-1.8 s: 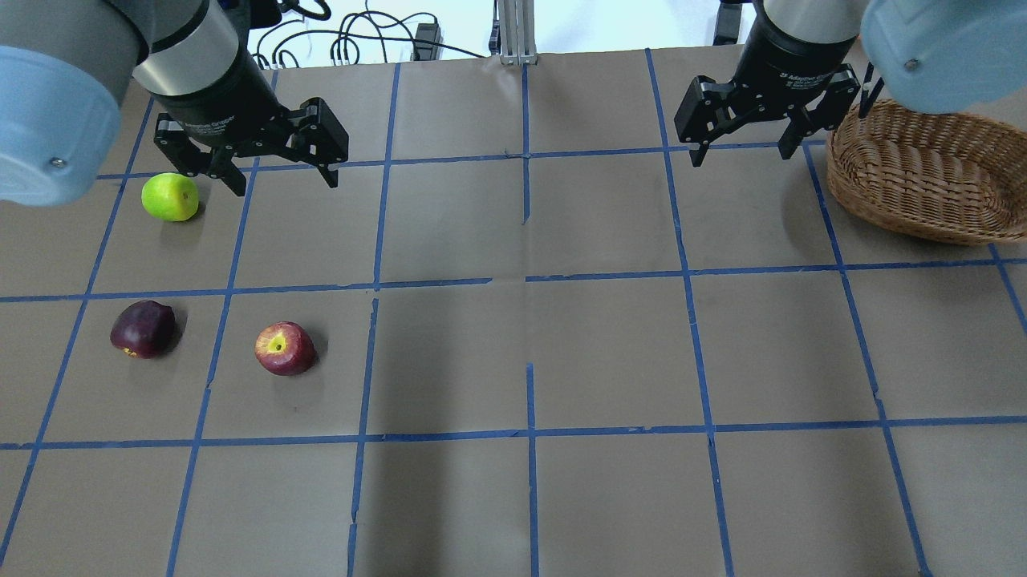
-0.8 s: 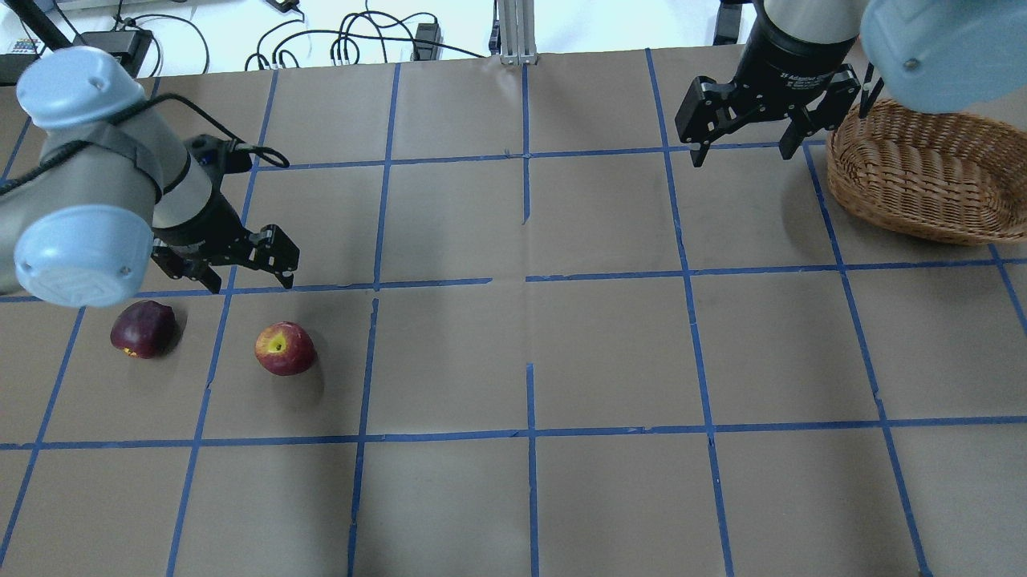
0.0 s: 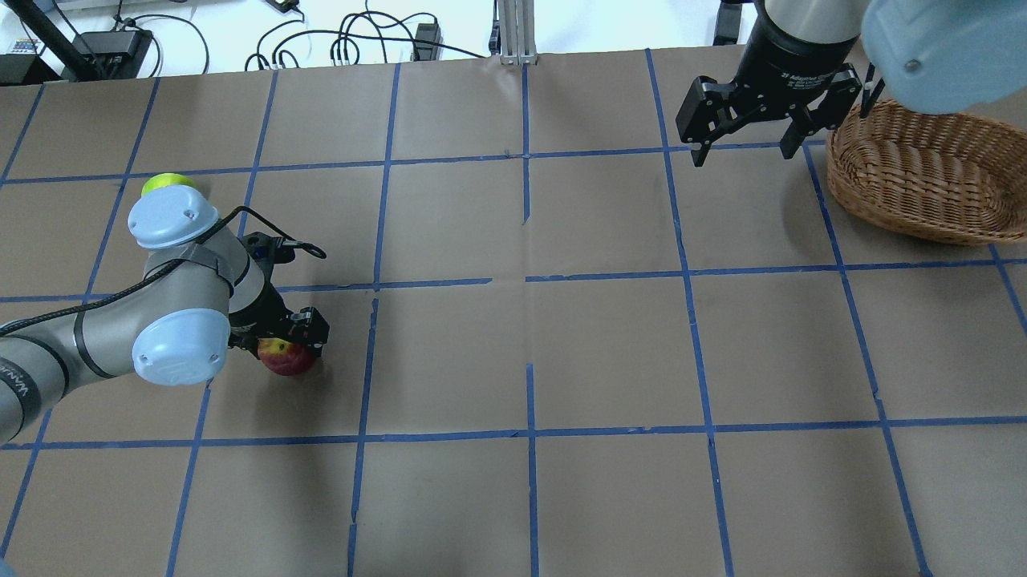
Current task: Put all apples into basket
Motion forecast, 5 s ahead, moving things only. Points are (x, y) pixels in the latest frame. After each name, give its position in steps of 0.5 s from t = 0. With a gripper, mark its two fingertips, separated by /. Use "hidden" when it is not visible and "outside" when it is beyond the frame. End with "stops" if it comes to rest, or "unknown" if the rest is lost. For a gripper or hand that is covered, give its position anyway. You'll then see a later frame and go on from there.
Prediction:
red apple: (287, 349) (353, 313) (435, 270) (466, 263) (497, 255) (525, 248) (533, 242) (533, 240) (533, 239) (536, 235) (631, 190)
dark purple apple: hidden hidden (143, 329) (143, 329) (143, 329) (143, 329) (143, 329) (143, 329) (143, 329) (142, 328) (185, 307)
robot's left gripper: (265, 353)/(320, 350) (298, 326)/(344, 322) (421, 279)/(467, 261) (502, 272)/(543, 248) (471, 248)/(525, 224) (334, 214)/(393, 199) (187, 226)/(247, 226) (110, 279)/(163, 288) (110, 319)/(161, 329) (126, 330)/(173, 338) (147, 313)/(187, 317)
robot's right gripper: (698, 161)/(780, 154) (699, 160)/(780, 153) (699, 160)/(780, 154) (700, 160)/(781, 153) (699, 155)/(782, 148) (691, 150)/(773, 144) (602, 163)/(674, 163) (519, 202)/(578, 208) (508, 225)/(562, 234) (515, 230)/(557, 238) (572, 181)/(618, 187)

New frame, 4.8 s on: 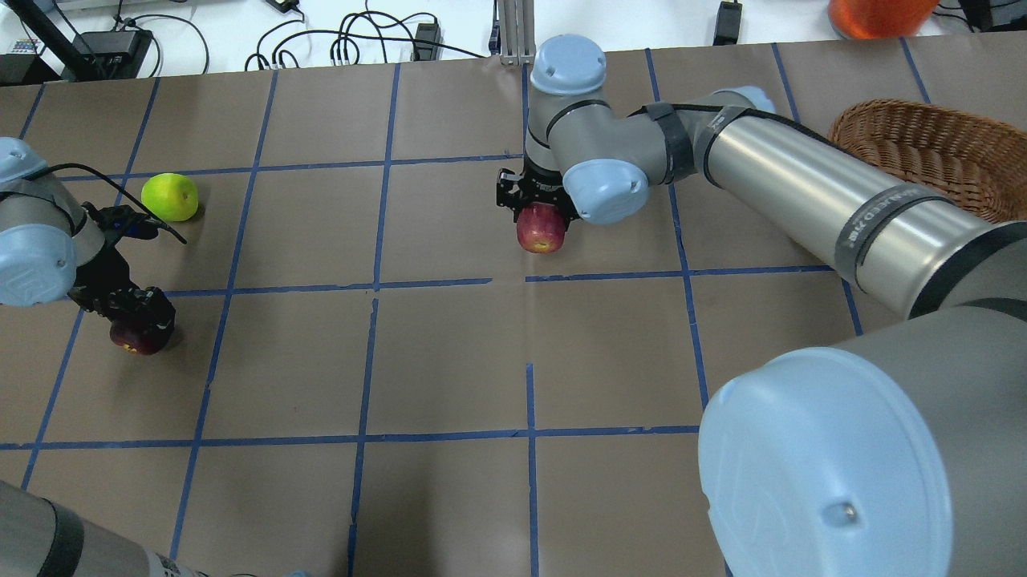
red apple: (541, 228) (730, 150) (894, 145) (922, 156) (917, 162) (916, 167) hidden hidden (937, 192) stops
dark purple apple: (141, 327) (234, 284) (393, 262) (488, 268) (527, 272) (530, 269) (530, 269) (530, 269) (530, 269) (535, 268) (665, 180)
green apple: (170, 197) hidden hidden hidden (170, 197) (170, 197) (170, 197) (170, 197) (170, 197) (170, 195) (246, 172)
robot's left gripper: (131, 327)/(171, 334) (207, 289)/(249, 287) (389, 269)/(432, 252) (492, 282)/(532, 261) (487, 274)/(536, 245) (367, 213)/(423, 190) (207, 164)/(267, 157) (144, 156)/(194, 162) (146, 178)/(189, 187) (157, 189)/(192, 195) (196, 170)/(233, 170)
robot's right gripper: (524, 218)/(567, 225) (683, 146)/(731, 147) (877, 150)/(921, 137) (888, 168)/(931, 155) (871, 141)/(924, 125) (775, 125)/(829, 108) (571, 177)/(625, 160) (511, 253)/(564, 233) (502, 280)/(554, 262) (513, 285)/(554, 272) (586, 189)/(631, 185)

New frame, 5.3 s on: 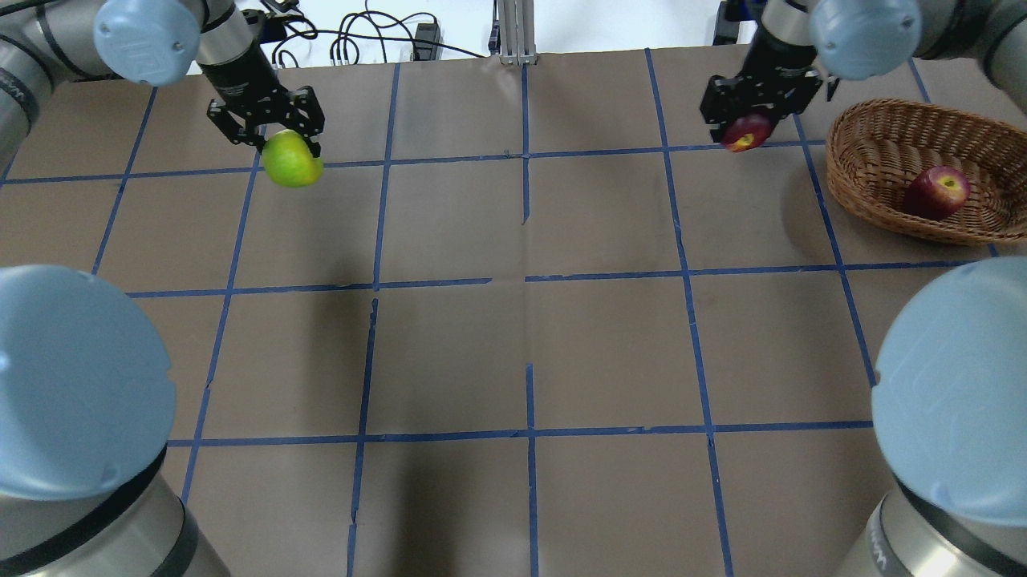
dark purple apple: (745, 127) (880, 137) (874, 162) (871, 162) (868, 162) (868, 162) (868, 162) hidden (868, 162) stops
green apple: (292, 159) (449, 198) (534, 266) (533, 263) (533, 261) (534, 262) (535, 263) (554, 236) (701, 146) (911, 97) (980, 133)
robot's left gripper: (277, 160)/(318, 154) (441, 203)/(484, 192) (506, 267)/(555, 252) (461, 241)/(522, 220) (323, 233)/(404, 210) (244, 200)/(327, 182) (241, 183)/(323, 169) (245, 193)/(328, 185) stops
robot's right gripper: (722, 139)/(768, 134) (862, 151)/(904, 142) (869, 156)/(916, 146) (846, 136)/(901, 127) (659, 145)/(716, 136) (513, 242)/(569, 228) (508, 282)/(561, 267) (520, 257)/(560, 247) (660, 149)/(705, 142) (888, 109)/(930, 93) (990, 151)/(1025, 131)

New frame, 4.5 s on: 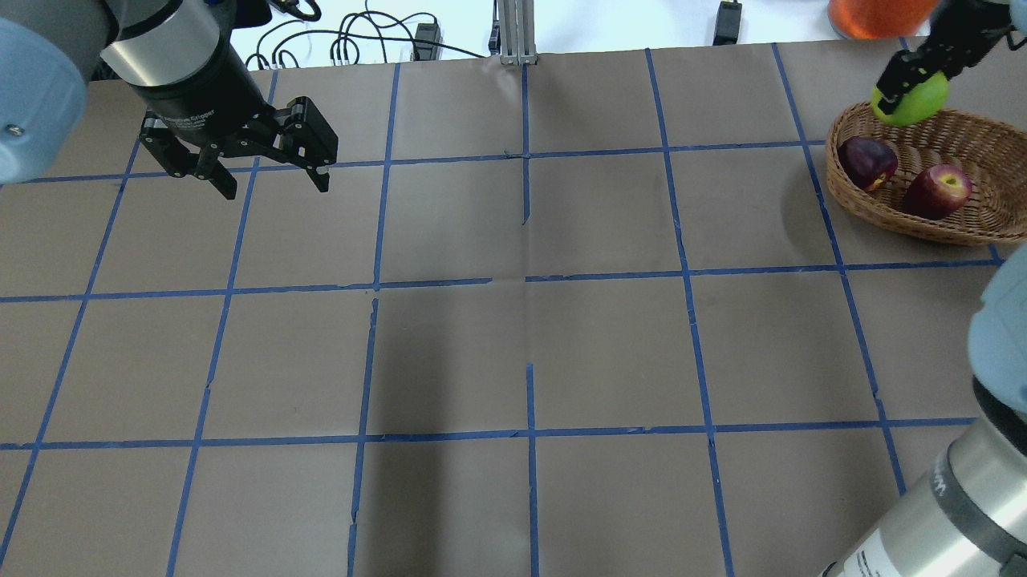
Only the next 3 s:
green apple: (910, 96) (978, 133) (997, 171) (992, 177) stops
robot's right gripper: (884, 108)/(926, 92) (989, 150)/(1025, 130) (997, 155)/outside (859, 100)/(927, 81) (671, 139)/(746, 119) (706, 167)/(784, 156) (713, 181)/(791, 174)

